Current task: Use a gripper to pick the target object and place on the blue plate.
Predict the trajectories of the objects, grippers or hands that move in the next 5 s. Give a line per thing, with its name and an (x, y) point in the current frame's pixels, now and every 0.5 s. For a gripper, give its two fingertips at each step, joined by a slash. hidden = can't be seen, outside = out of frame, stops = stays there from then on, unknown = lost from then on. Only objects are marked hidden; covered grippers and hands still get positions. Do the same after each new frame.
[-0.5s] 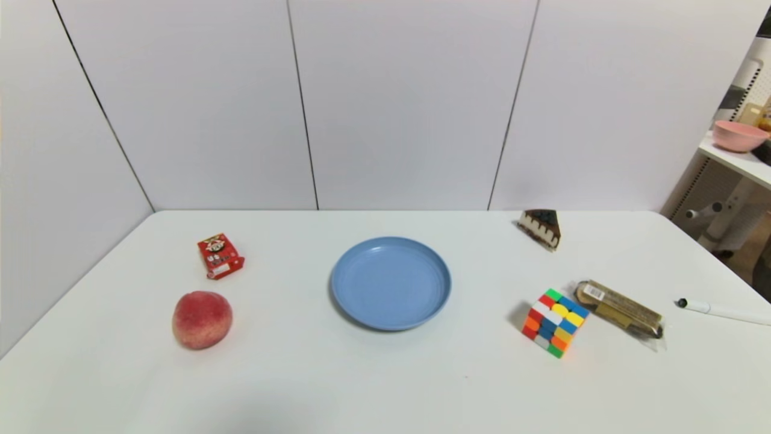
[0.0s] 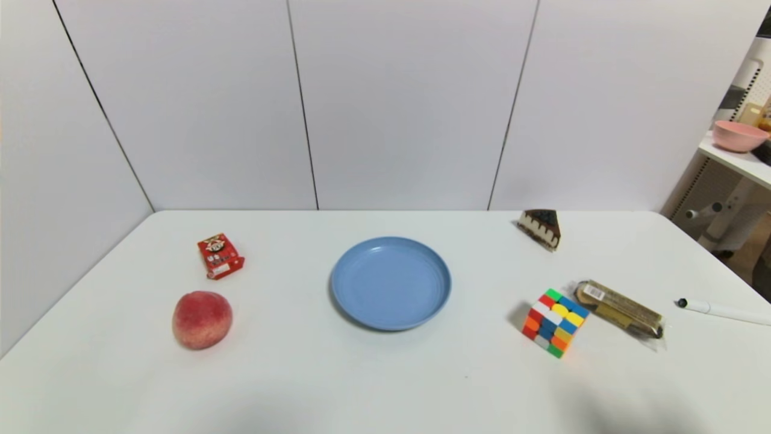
chocolate-topped cake slice: (541, 228) (541, 228) (541, 228) (541, 228) (541, 228) (542, 228) (544, 225) (523, 213) (475, 194) (427, 230) (398, 261)
robot's right gripper: (698, 258)/outside (651, 156)/(728, 152) (549, 203)/(603, 200) (522, 230)/(568, 228) (522, 225)/(566, 222) (528, 223)/(567, 222) (537, 224)/(556, 223) (536, 203)/(555, 201) (471, 176)/(491, 173) (405, 237)/(425, 229) (385, 262)/(410, 250)

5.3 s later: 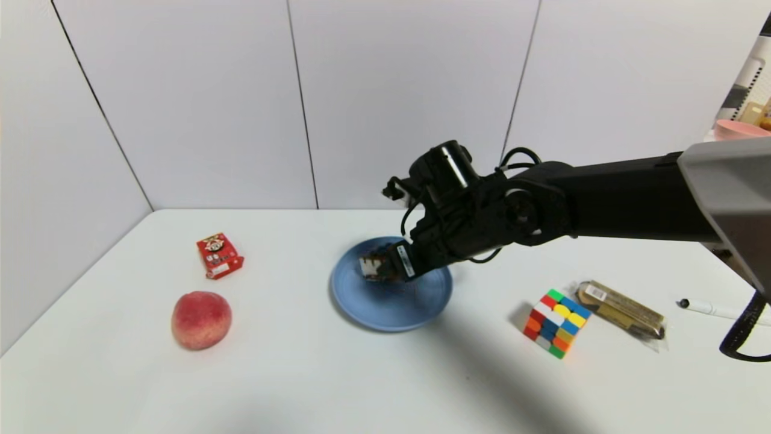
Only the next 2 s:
robot's right gripper: (380, 268)/(412, 251) (403, 240)/(447, 220) (605, 280)/(666, 257) (746, 391)/outside outside

